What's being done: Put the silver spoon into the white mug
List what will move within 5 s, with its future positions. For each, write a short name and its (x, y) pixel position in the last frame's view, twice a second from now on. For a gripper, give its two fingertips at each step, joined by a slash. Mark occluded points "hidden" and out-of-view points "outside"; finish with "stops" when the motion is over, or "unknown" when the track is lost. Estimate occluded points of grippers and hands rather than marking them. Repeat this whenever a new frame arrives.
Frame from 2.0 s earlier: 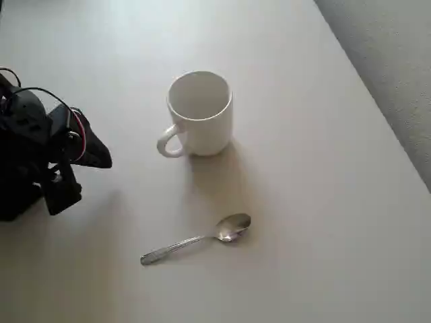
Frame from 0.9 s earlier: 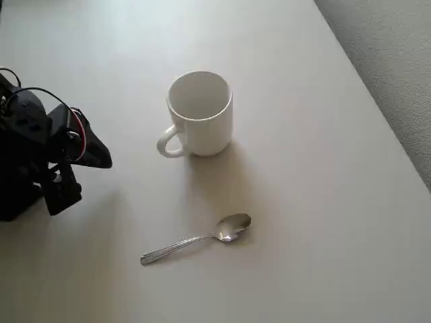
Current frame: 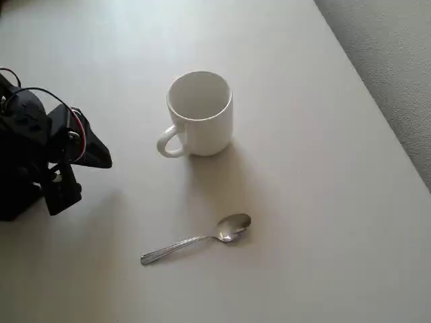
silver spoon: (199, 239) (199, 239) (199, 239) (199, 239) (199, 239) (199, 239) (199, 243) (201, 255) (204, 256) stops
gripper: (112, 167)/(112, 167) (124, 166)/(131, 161) (159, 170)/(179, 174) (178, 223)/(201, 245) (187, 230)/(210, 253) (200, 241)/(223, 264) (204, 243)/(207, 245) (207, 243)/(209, 245) (215, 235)/(215, 235) (207, 245)/(231, 261) (213, 242)/(240, 259)

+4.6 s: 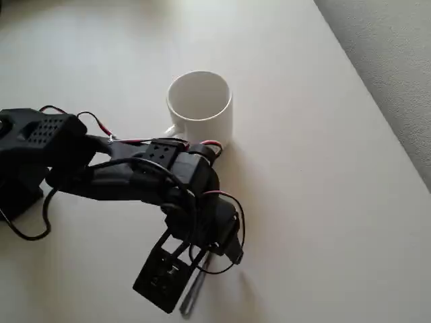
silver spoon: (207, 258) (207, 255) (208, 251) (213, 244) (212, 208) (191, 132) (178, 110) hidden hidden hidden hidden
gripper: (207, 245)/(236, 264) (214, 240)/(237, 254) (213, 239)/(216, 241) (214, 237)/(217, 238) (217, 199)/(220, 200) (188, 117)/(191, 117) (182, 103)/(185, 102) (199, 126)/(200, 126) (198, 130)/(201, 130) (184, 87)/(222, 73) (113, 66)/(114, 64)

